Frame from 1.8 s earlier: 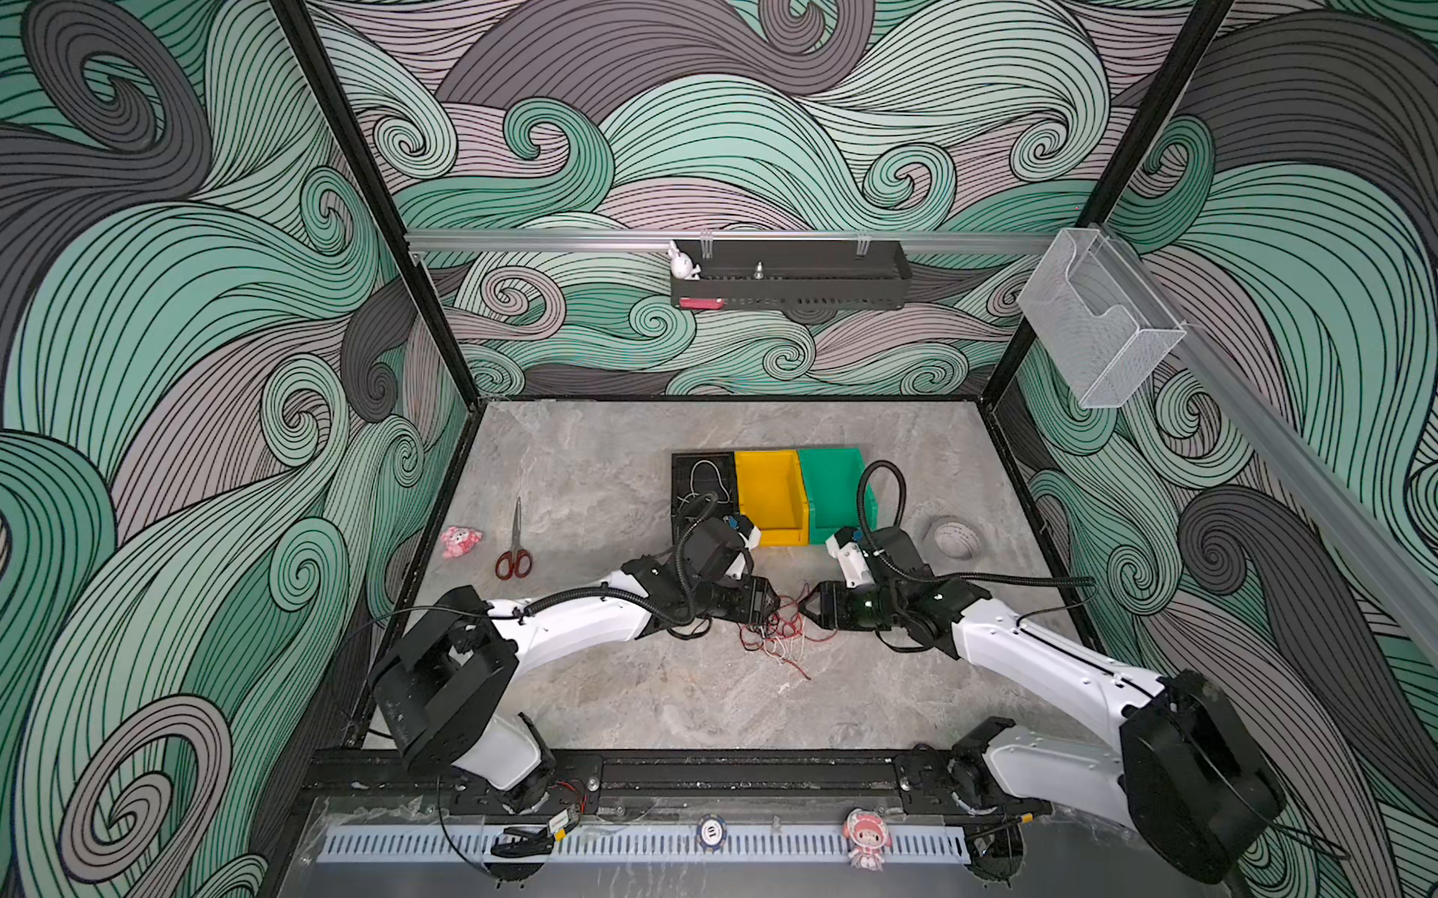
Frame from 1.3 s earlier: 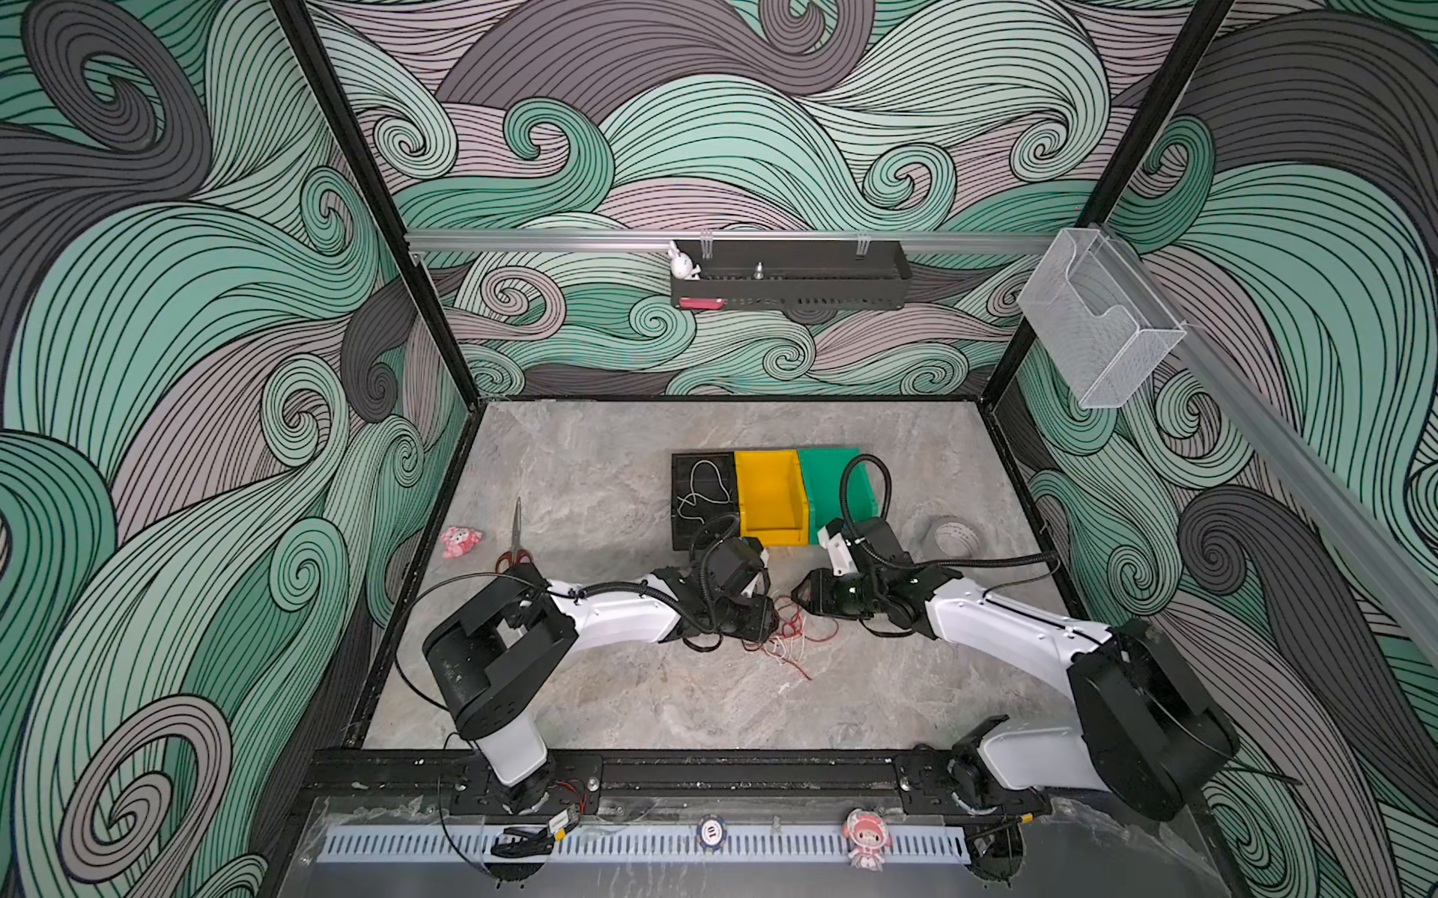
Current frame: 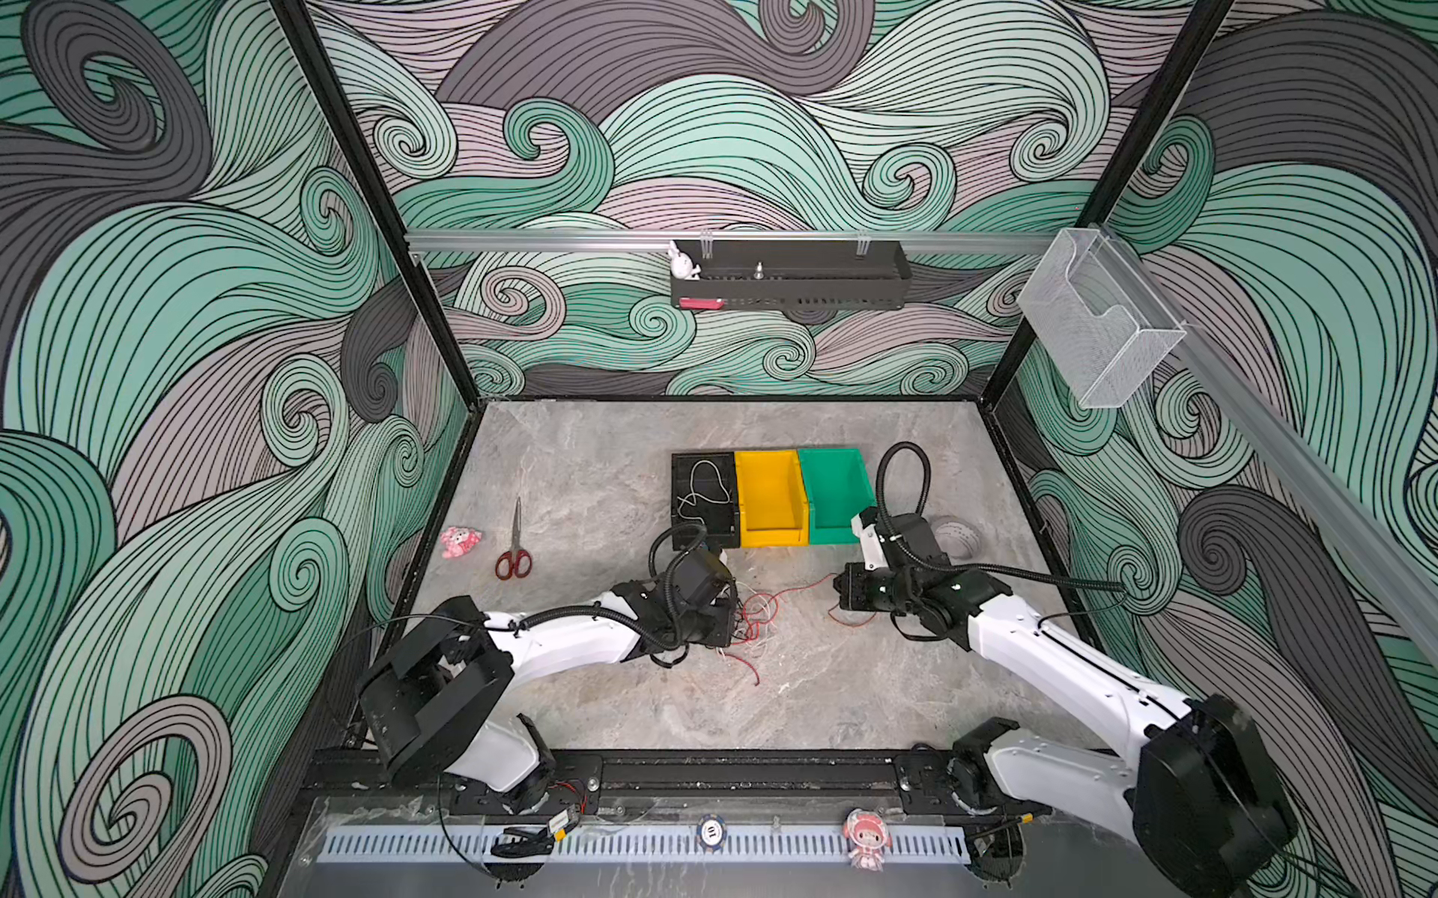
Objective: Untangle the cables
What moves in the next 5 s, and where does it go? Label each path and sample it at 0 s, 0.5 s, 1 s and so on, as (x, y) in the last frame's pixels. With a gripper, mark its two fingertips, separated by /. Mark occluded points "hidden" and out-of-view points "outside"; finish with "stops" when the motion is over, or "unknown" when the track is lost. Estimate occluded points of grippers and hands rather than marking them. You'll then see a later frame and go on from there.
red cable: (798, 599) (800, 595) (793, 606) (789, 597) (787, 592) (788, 591) (812, 582) (828, 584) (831, 581) (813, 571) (788, 534)
red cable: (748, 633) (739, 626) (739, 631) (759, 637) (771, 640) (777, 621) (763, 618) (745, 632) (739, 651) stops
black cable: (737, 617) (726, 608) (728, 611) (751, 624) (764, 635) (747, 633) (735, 631) (728, 633) stops
robot's left gripper: (725, 621)/(726, 621) (716, 613)/(716, 613) (699, 626)/(718, 628) (716, 606)/(737, 611) (748, 601)/(768, 611) (760, 607)/(766, 610) (741, 610)/(742, 611) (714, 614)/(714, 615) (703, 613)/(718, 616) (687, 623)/(711, 626) (676, 638)/(700, 640)
robot's right gripper: (836, 583)/(837, 583) (849, 580)/(850, 580) (815, 589)/(816, 589) (798, 568)/(798, 568) (787, 569)/(787, 569) (791, 567)/(792, 567) (836, 547)/(837, 548) (873, 534)/(873, 534) (857, 535)/(858, 535) (824, 532)/(824, 532) (799, 482)/(799, 482)

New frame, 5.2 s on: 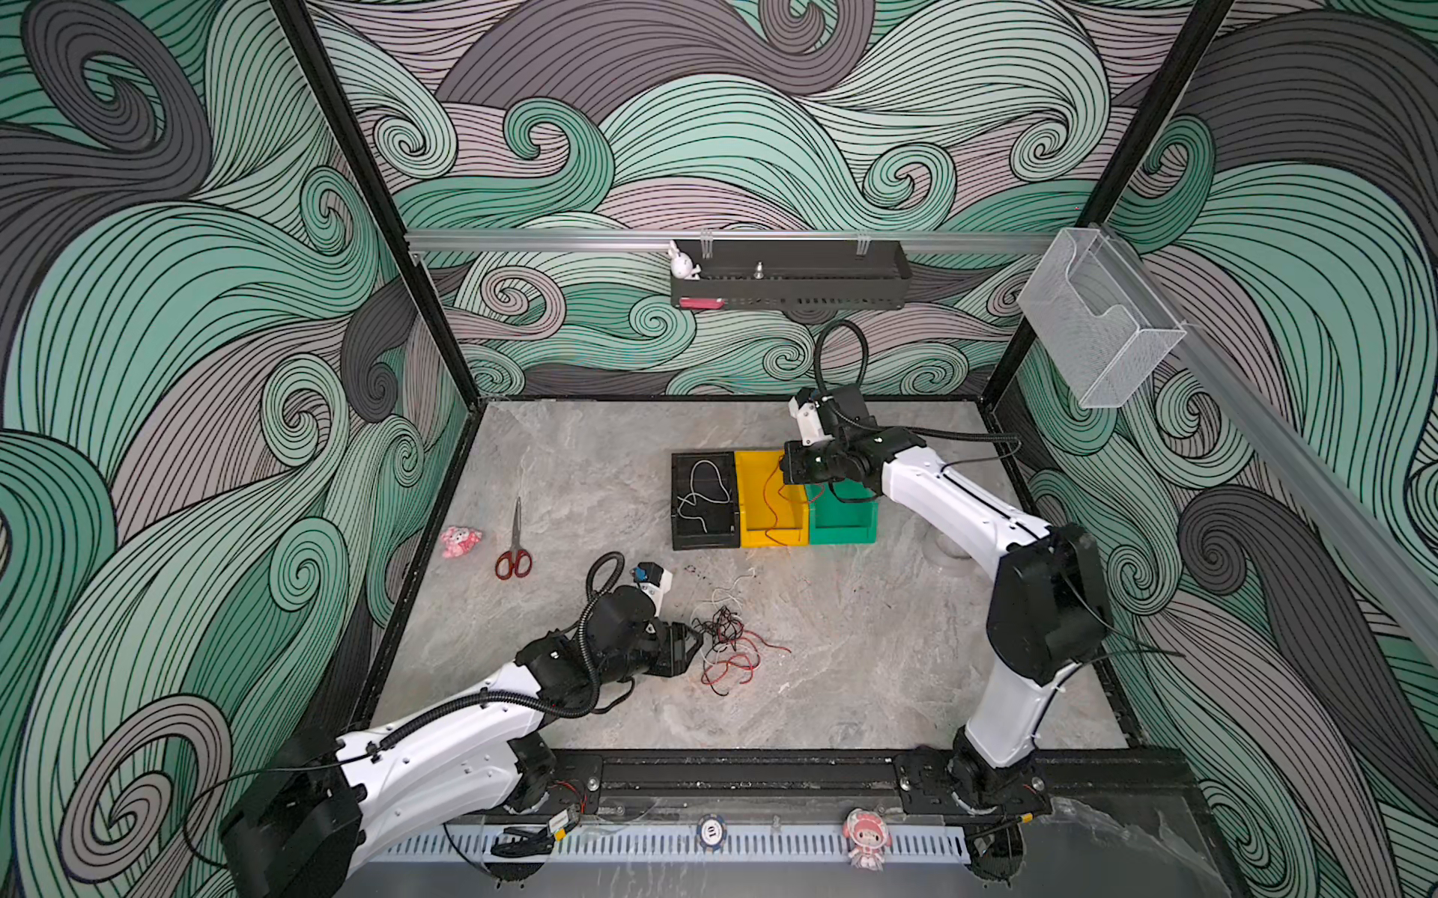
red cable: (737, 660) (737, 660) (737, 660) (737, 660) (737, 660) (737, 660) (735, 661) (733, 662) (739, 647) (758, 615) (795, 599)
black cable: (723, 629) (723, 629) (723, 629) (723, 629) (723, 629) (723, 629) (723, 629) (723, 629) (727, 622) (710, 614) (689, 619)
white cable: (717, 626) (717, 626) (717, 626) (717, 626) (717, 626) (717, 626) (717, 626) (717, 626) (717, 621) (701, 616) (677, 620)
robot's left gripper: (677, 638)/(701, 639) (676, 638)/(700, 639) (673, 636)/(697, 636) (673, 638)/(697, 637) (675, 634)/(699, 633) (684, 639)/(710, 638) (691, 637)/(713, 638) (700, 636)/(710, 636) (703, 635)/(704, 635) (692, 628)/(693, 628) (661, 634)/(662, 634)
robot's right gripper: (783, 465)/(784, 465) (758, 470)/(759, 470) (748, 482)/(754, 482) (756, 479)/(774, 477) (771, 500)/(790, 498) (762, 586)/(782, 583) (757, 634)/(779, 627) (758, 648)/(771, 643) (778, 640)/(779, 640) (808, 625)/(809, 625) (833, 618)/(834, 617)

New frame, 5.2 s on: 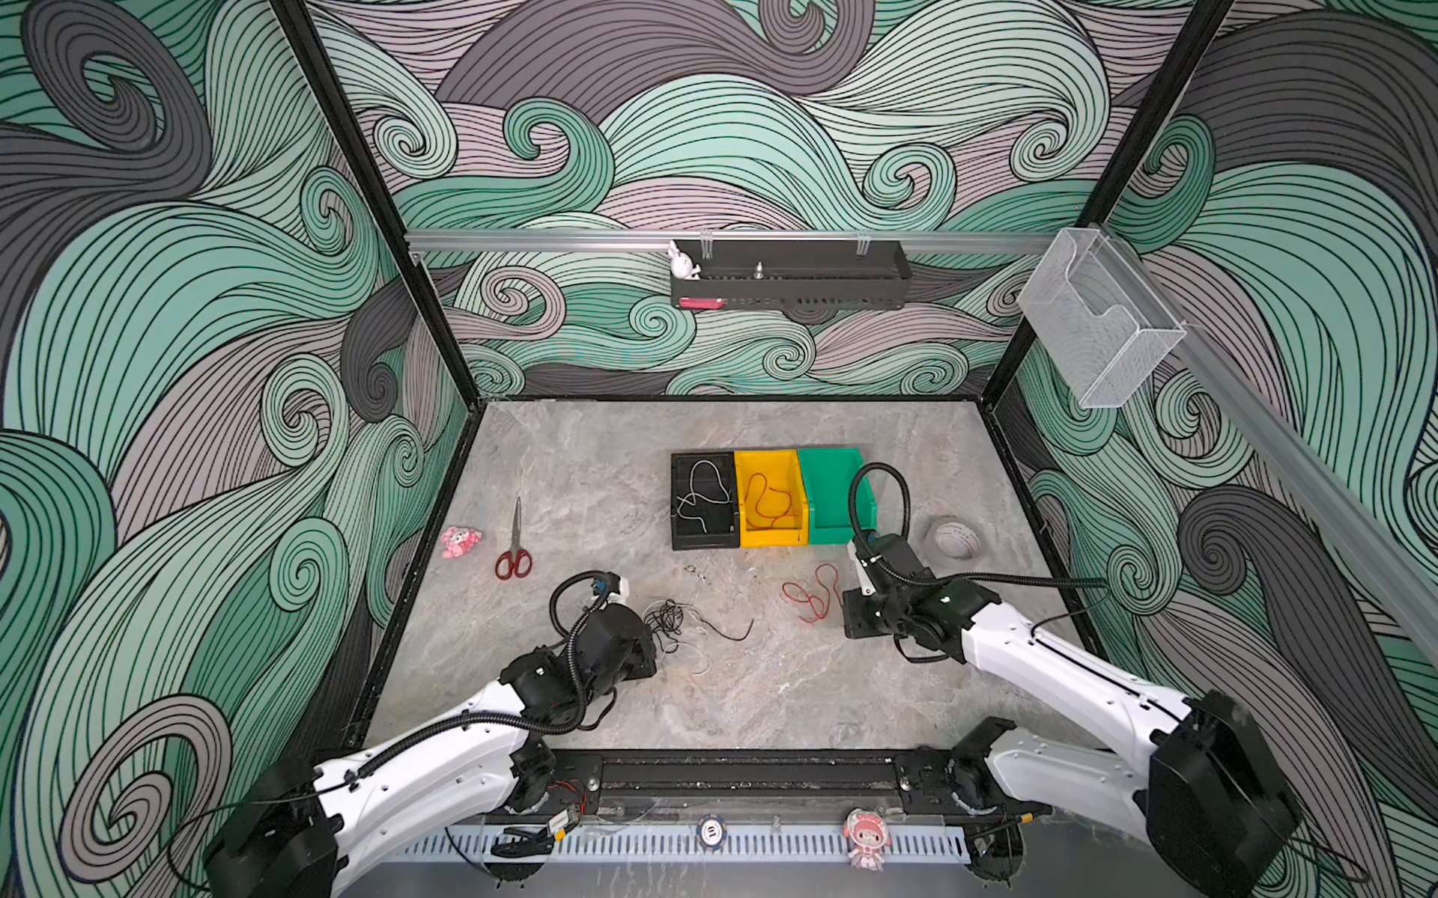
red cable: (811, 595) (789, 570) (770, 527) (763, 486) stops
robot's left gripper: (648, 637)/(649, 637) (654, 643)/(656, 643) (670, 641)/(679, 640) (673, 640)/(682, 639) (673, 640)/(682, 639) (673, 639)/(682, 638) (670, 641)/(687, 640) (660, 638)/(687, 637) stops
robot's right gripper: (848, 611)/(849, 611) (828, 610)/(829, 609) (792, 524)/(793, 524) (794, 491)/(795, 491) (798, 489)/(800, 489) (784, 490)/(796, 488) (767, 496)/(784, 494) (730, 603)/(748, 596) (705, 632)/(722, 622) (713, 636)/(720, 631) (728, 636)/(729, 635)

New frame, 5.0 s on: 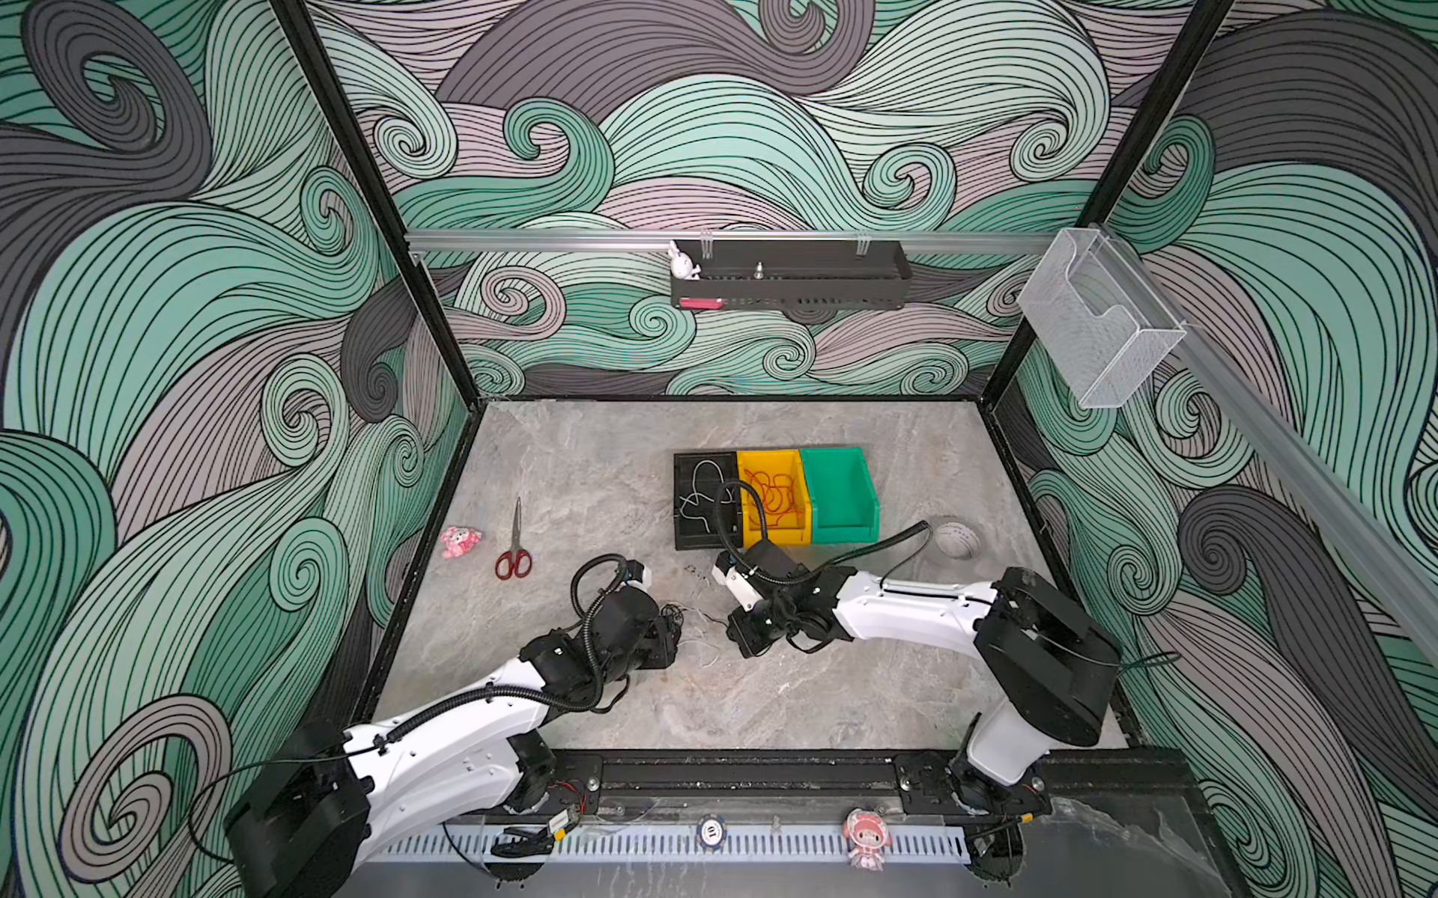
white cable: (679, 620) (683, 620) (687, 620) (691, 618) (694, 617) (698, 614) (714, 599) (738, 596) (755, 595) stops
robot's left gripper: (655, 631)/(679, 630) (659, 632)/(667, 632) (665, 635)/(669, 635) (664, 628)/(683, 629) (662, 626)/(692, 628) (674, 621)/(683, 621) (673, 618)/(673, 618) (659, 619)/(660, 619) (649, 623)/(650, 623) (639, 623)/(640, 623) (636, 626)/(658, 623)
robot's right gripper: (729, 635)/(730, 635) (753, 642)/(754, 642) (770, 657)/(773, 655) (754, 631)/(771, 622) (715, 603)/(734, 596) (719, 592)/(719, 592) (764, 573)/(765, 573) (839, 567)/(839, 567) (864, 570)/(864, 570) (906, 557)/(907, 557) (883, 556)/(883, 556)

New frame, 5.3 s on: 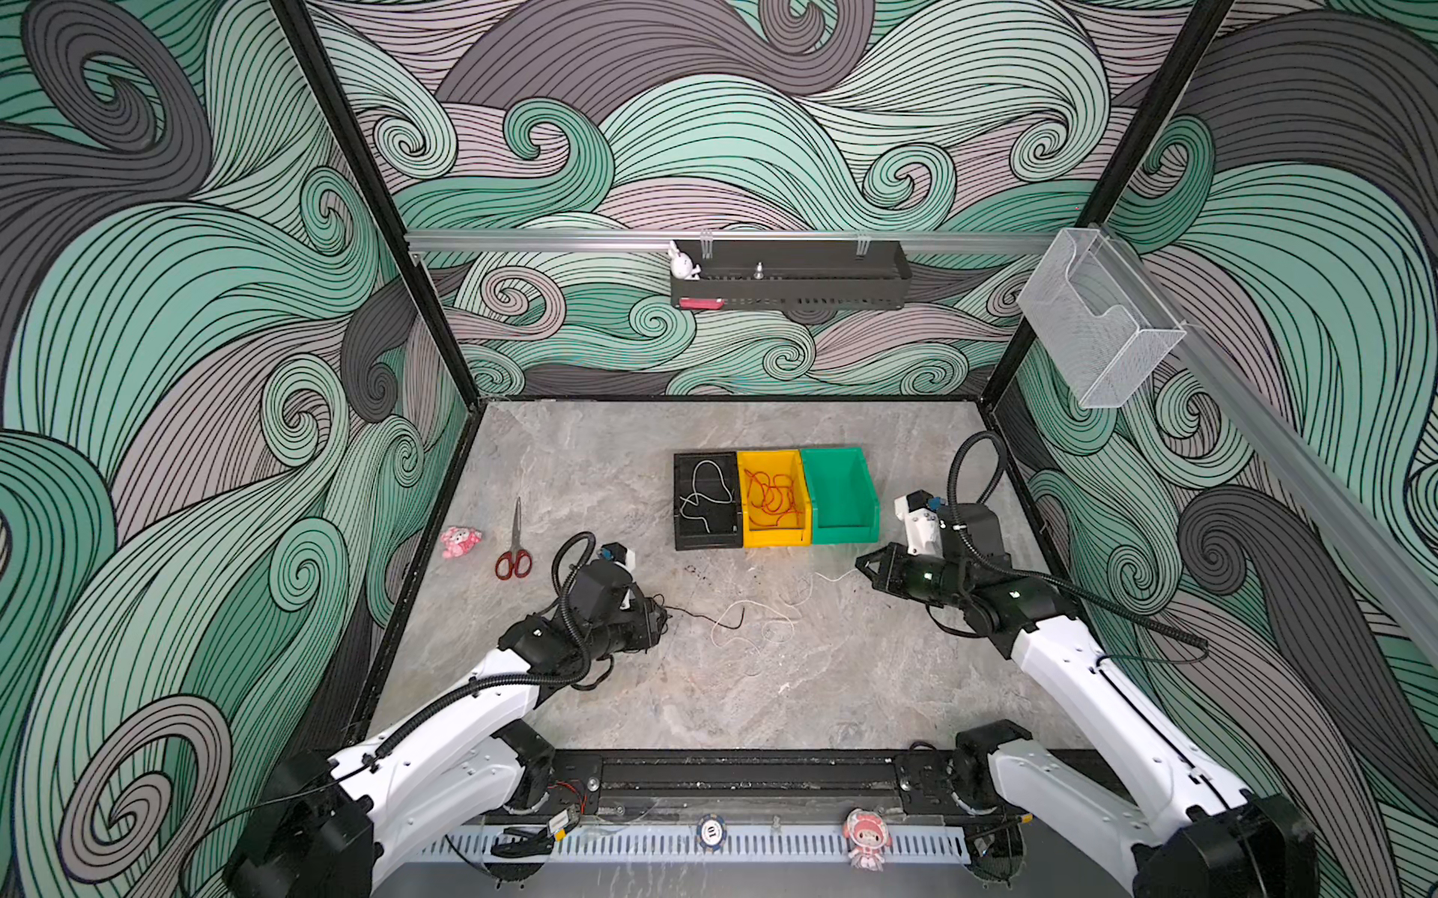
white cable: (759, 604) (752, 611) (745, 619) (738, 624) (731, 625) (723, 626) (722, 624) (712, 597) (702, 520) (695, 473) (702, 481)
robot's right gripper: (858, 562)/(858, 562) (827, 573)/(828, 573) (789, 617)/(797, 615) (775, 635)/(806, 625) (740, 659)/(774, 634) (736, 673)/(759, 651) (751, 656)/(751, 655) (739, 602)/(740, 601) (707, 507)/(708, 507) (693, 469)/(694, 469) (713, 477)/(714, 477)

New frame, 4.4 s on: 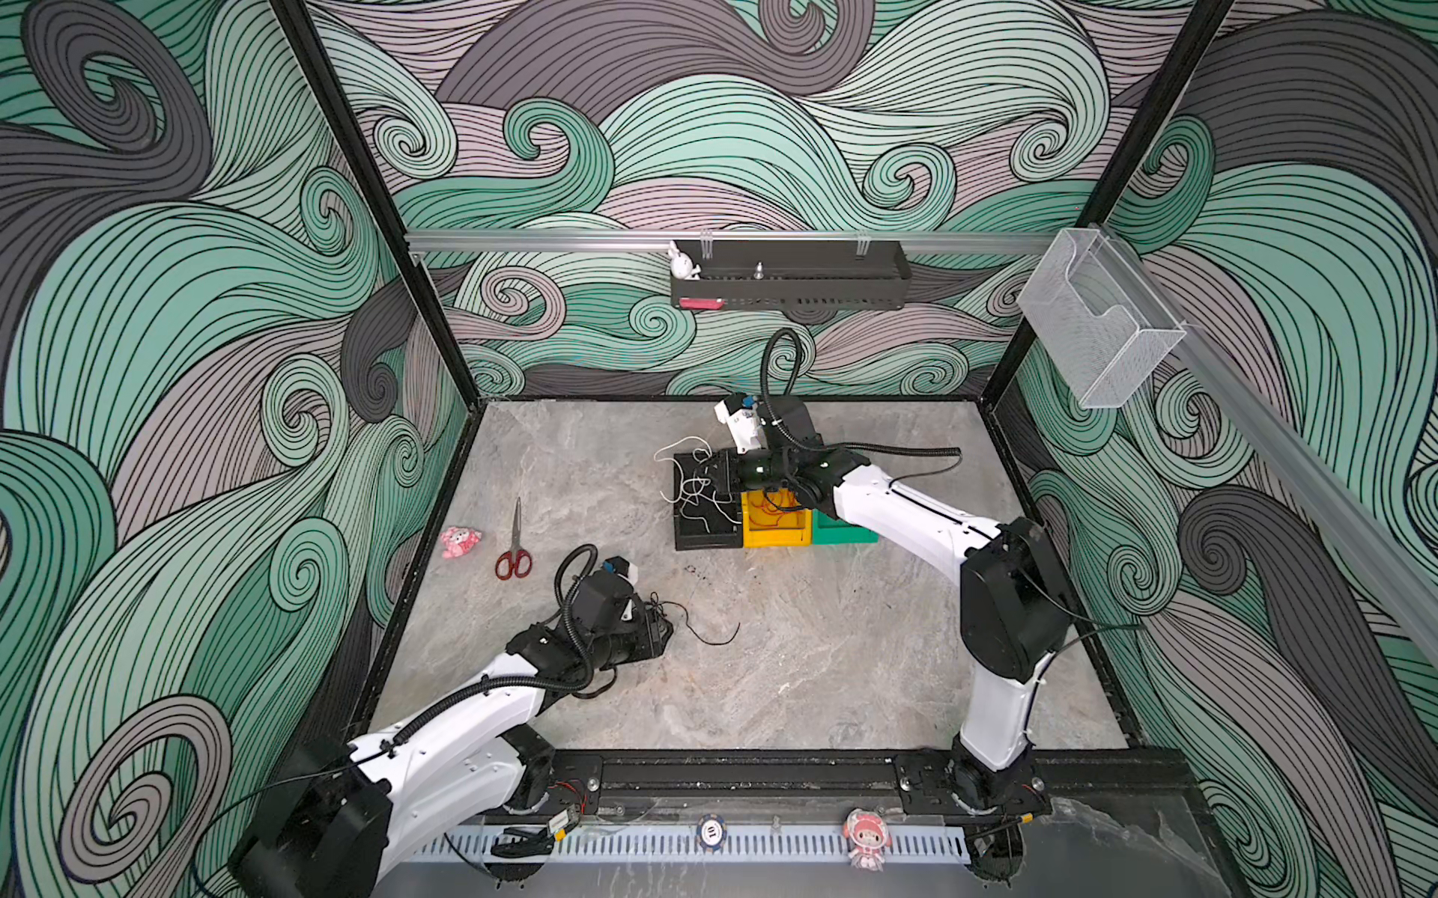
robot's left gripper: (649, 634)/(671, 629) (650, 636)/(672, 630) (651, 637)/(673, 632) (651, 636)/(673, 631) (651, 636)/(673, 631) (648, 635)/(670, 630) (632, 621)/(656, 615) (626, 621)/(655, 613) (628, 623)/(656, 615) (635, 625)/(642, 623) (639, 626)/(640, 626)
robot's right gripper: (697, 470)/(698, 470) (705, 470)/(706, 470) (727, 485)/(727, 485) (715, 493)/(716, 492) (708, 489)/(723, 486) (717, 492)/(739, 486) (715, 589)/(737, 578) (681, 631)/(702, 617) (684, 637)/(694, 631) (704, 622)/(705, 622) (759, 596)/(760, 596)

